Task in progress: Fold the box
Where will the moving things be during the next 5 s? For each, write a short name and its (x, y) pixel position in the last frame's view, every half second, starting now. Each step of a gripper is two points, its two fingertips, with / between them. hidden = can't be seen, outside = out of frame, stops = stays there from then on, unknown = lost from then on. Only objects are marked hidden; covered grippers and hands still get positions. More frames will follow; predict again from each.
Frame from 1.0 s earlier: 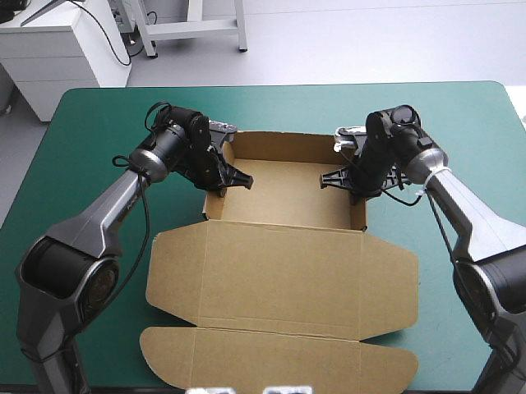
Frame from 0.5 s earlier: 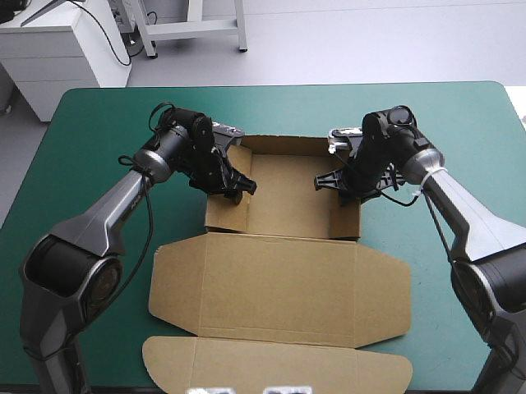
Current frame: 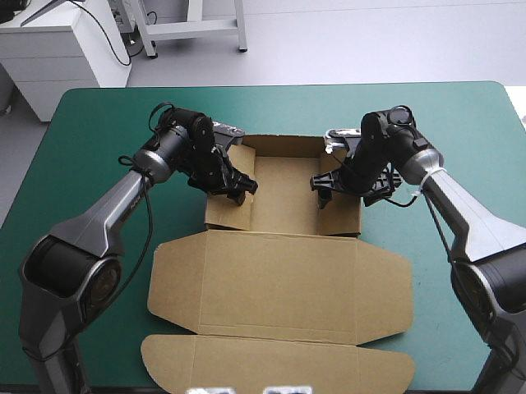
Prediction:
brown cardboard box: (280, 268) (282, 263) (282, 263) (282, 263) (282, 263) (280, 264) (316, 248) (375, 222) (433, 197) (448, 200) (445, 207)
left gripper: (240, 204)/(206, 191) (219, 181)/(184, 170) (182, 215)/(155, 195) (145, 250)/(127, 221) (128, 293)/(114, 263) (127, 311)/(113, 282) stops
right gripper: (321, 208)/(374, 203) (334, 191)/(388, 185) (333, 190)/(386, 184) (331, 189)/(384, 183) (329, 198)/(377, 192) (339, 202)/(360, 199) (387, 192)/(392, 191) (452, 178)/(455, 178) (517, 163)/(519, 164) outside (514, 159)/(524, 171)

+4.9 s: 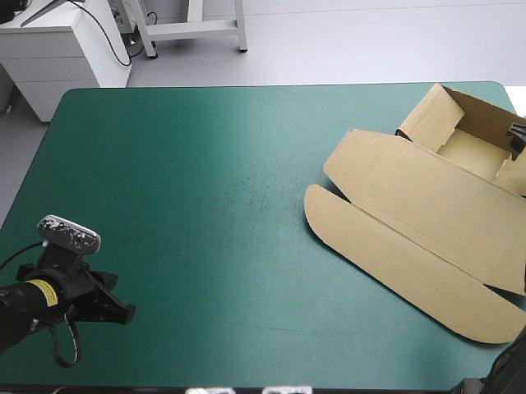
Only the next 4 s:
left gripper: (127, 312)/(113, 282) (127, 312)/(113, 282) (127, 312)/(113, 282) (129, 313)/(115, 283) (134, 311)/(120, 280) (140, 309)/(126, 277) (147, 325)/(135, 294) (150, 355)/(140, 320) (154, 372)/(145, 339)
right gripper: (514, 159)/(524, 171) outside outside (467, 109)/(490, 118) (382, 142)/(415, 139) (396, 234)/(420, 205) (430, 335)/(444, 291) (420, 374)/(432, 327) (412, 381)/(425, 340)

